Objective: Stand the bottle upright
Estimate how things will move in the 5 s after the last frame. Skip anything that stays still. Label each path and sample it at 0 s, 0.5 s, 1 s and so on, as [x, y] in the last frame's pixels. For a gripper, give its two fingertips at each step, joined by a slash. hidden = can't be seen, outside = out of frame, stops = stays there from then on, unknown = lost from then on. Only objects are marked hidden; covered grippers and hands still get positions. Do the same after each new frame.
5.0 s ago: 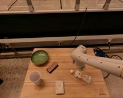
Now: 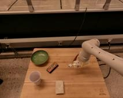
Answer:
clear plastic bottle with white cap: [78, 64] [78, 63] [78, 62] [78, 61] [78, 60] [78, 58] [78, 57] [79, 57] [79, 56] [79, 56] [79, 55]
robot's right gripper: [79, 63]/[78, 62] [79, 61]/[78, 60] [78, 60]/[78, 59] [78, 59]/[78, 58] [78, 58]/[78, 57] [78, 57]/[78, 56] [78, 57]/[78, 56] [78, 56]/[77, 55] [78, 55]/[77, 54] stops

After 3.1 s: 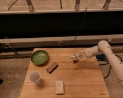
clear plastic bottle with white cap: [78, 57] [79, 57] [79, 56] [79, 56] [79, 55] [79, 55] [81, 56] [84, 59] [85, 62] [84, 63] [84, 63]
robot's right gripper: [78, 57]/[77, 55] [78, 56]/[77, 55] [78, 55]/[77, 54] [78, 55]/[77, 54] [78, 55]/[78, 53] [78, 54]/[78, 53] [80, 55]/[80, 54] [84, 59]/[84, 57] [86, 62]/[86, 61] [85, 64]/[85, 62] [84, 63]/[85, 62]

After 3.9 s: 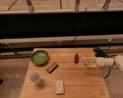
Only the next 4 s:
clear plastic bottle with white cap: [85, 61] [85, 63] [84, 63] [84, 63] [85, 64] [86, 64] [86, 63] stops
robot's right gripper: [86, 62]/[86, 60] [85, 63]/[85, 62] [84, 63]/[85, 62] [84, 65]/[85, 61] [85, 69]/[86, 58] [86, 70]/[88, 58] [87, 70]/[89, 58] [88, 69]/[91, 57] [91, 69]/[94, 57]

